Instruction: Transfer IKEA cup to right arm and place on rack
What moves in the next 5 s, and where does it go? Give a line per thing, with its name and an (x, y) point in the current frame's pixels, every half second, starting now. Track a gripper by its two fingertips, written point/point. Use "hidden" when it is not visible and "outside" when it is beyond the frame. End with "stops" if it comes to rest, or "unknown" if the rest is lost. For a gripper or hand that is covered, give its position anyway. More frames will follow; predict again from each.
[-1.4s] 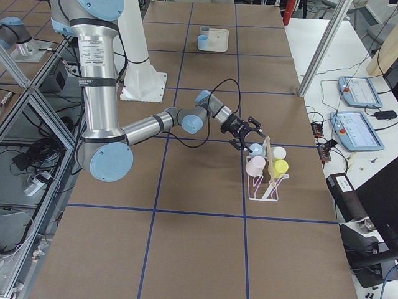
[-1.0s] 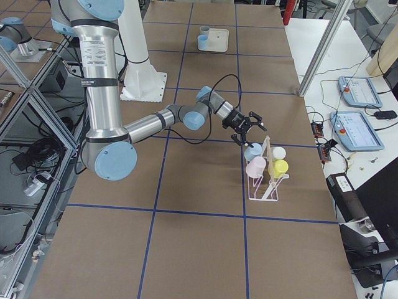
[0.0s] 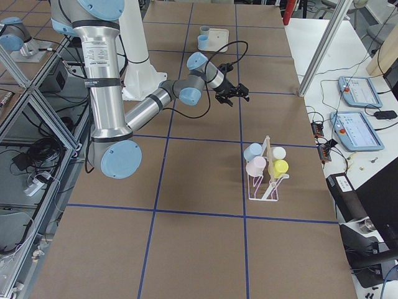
grey cup: (205, 32) (205, 32) (205, 32) (205, 32) (205, 32) (205, 32) (205, 32) (206, 31) (206, 24) (207, 17) (207, 18)
robot's left gripper: outside (218, 2)/(213, 7) (211, 14)/(208, 19) (210, 20)/(206, 25) (209, 22)/(206, 26) (208, 25)/(206, 28) (207, 27)/(206, 27) (207, 26)/(207, 26) (210, 17)/(210, 17) (210, 8)/(210, 8) (208, 11)/(208, 11)
robot's right gripper: (234, 106)/(249, 101) (220, 83)/(234, 88) (214, 79)/(227, 86) (213, 78)/(226, 85) (213, 78)/(226, 85) (213, 79)/(226, 86) (213, 79)/(226, 86) (212, 79)/(225, 85) (209, 72)/(222, 78) (201, 63)/(215, 69) (195, 58)/(209, 63)

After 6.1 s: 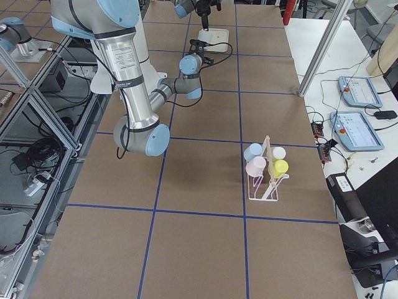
grey cup: (205, 37) (204, 41) (203, 45) (204, 48) (205, 51) (207, 54) (220, 76) (236, 102) (253, 128) (256, 142) (257, 156)
robot's left gripper: (207, 37)/(207, 37) (205, 42)/(205, 42) (204, 46)/(204, 45) (204, 46)/(204, 46) (206, 45)/(206, 44) (213, 38)/(211, 35) (216, 21)/(211, 23) (222, 1)/(215, 7) outside stops
robot's right gripper: (195, 56)/(209, 59) (195, 54)/(210, 57) (195, 54)/(210, 57) (196, 54)/(209, 56) (199, 54)/(210, 56) (207, 59)/(218, 61) (227, 71)/(238, 72) (243, 99)/(256, 95) (252, 136)/(264, 126) (262, 158)/(273, 146) (265, 170)/(274, 158)

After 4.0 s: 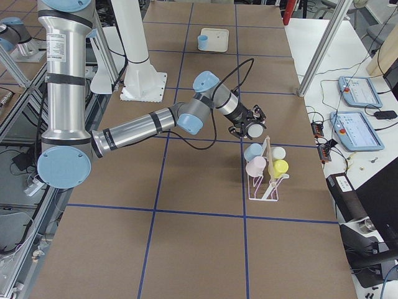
grey cup: (254, 130) (256, 143) (258, 157) (259, 170) (259, 171) (259, 172) (260, 173) (261, 173) (261, 173) (261, 174) (258, 177)
robot's right gripper: (253, 138)/(265, 128) (263, 160)/(273, 147) (264, 170)/(274, 158) (261, 179)/(270, 167) (260, 181)/(269, 169) (261, 180)/(270, 168) (261, 181)/(269, 169) (264, 180)/(272, 169) (264, 180)/(272, 169) (264, 180)/(272, 169) (262, 179)/(273, 163)

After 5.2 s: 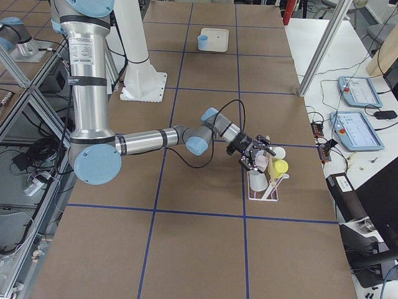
blue cup: (203, 42) (203, 42) (203, 42) (203, 42) (203, 42) (203, 42) (203, 42) (203, 42) (204, 38) (204, 33) (205, 30)
robot's left gripper: outside outside (222, 3)/(218, 8) (216, 19)/(213, 24) (209, 27)/(206, 32) (205, 30)/(203, 36) (205, 34)/(204, 37) (205, 36)/(205, 37) (205, 35)/(205, 35) (205, 25)/(205, 25) (206, 24)/(206, 24)
robot's right gripper: (264, 172)/(275, 156) (259, 147)/(271, 130) (243, 124)/(259, 115) (229, 98)/(244, 100) (223, 94)/(238, 98) (223, 94)/(238, 99) (223, 95)/(238, 100) (222, 96)/(237, 100) (222, 95)/(237, 100) (218, 87)/(233, 91) (209, 78)/(224, 81)

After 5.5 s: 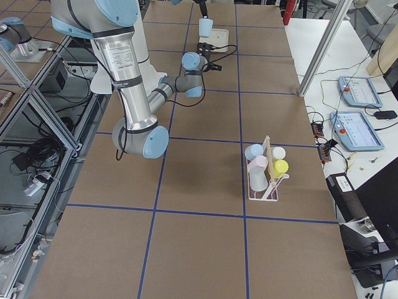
blue cup: (205, 27) (205, 33) (205, 38) (203, 42) (202, 43) (203, 44) (211, 50) (219, 55) (238, 70) (265, 92) (293, 114)
robot's left gripper: (208, 25)/(208, 24) (210, 30)/(210, 30) (207, 37)/(207, 37) (204, 40)/(204, 40) (203, 42)/(203, 42) (203, 42)/(203, 42) (206, 39)/(204, 36) (214, 26)/(210, 27) (221, 6)/(215, 11) outside outside
robot's right gripper: (204, 64)/(217, 67) (198, 58)/(212, 60) (196, 52)/(210, 55) (196, 51)/(210, 54) (196, 51)/(209, 53) (197, 51)/(208, 53) (197, 52)/(207, 55) (208, 61)/(218, 63) (231, 73)/(241, 73) (260, 89)/(273, 84) (291, 119)/(304, 109)

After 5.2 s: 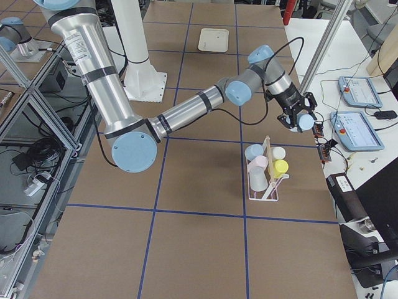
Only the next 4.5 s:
blue cup: (303, 123) (316, 159) (306, 168) (297, 176) (294, 177) (291, 179) stops
robot's right gripper: (302, 133)/(315, 122) (317, 169)/(328, 156) (306, 180)/(316, 168) (299, 184)/(308, 172) (295, 184)/(304, 172) (293, 187)/(301, 175) (291, 188)/(300, 177) (291, 187)/(299, 175) stops

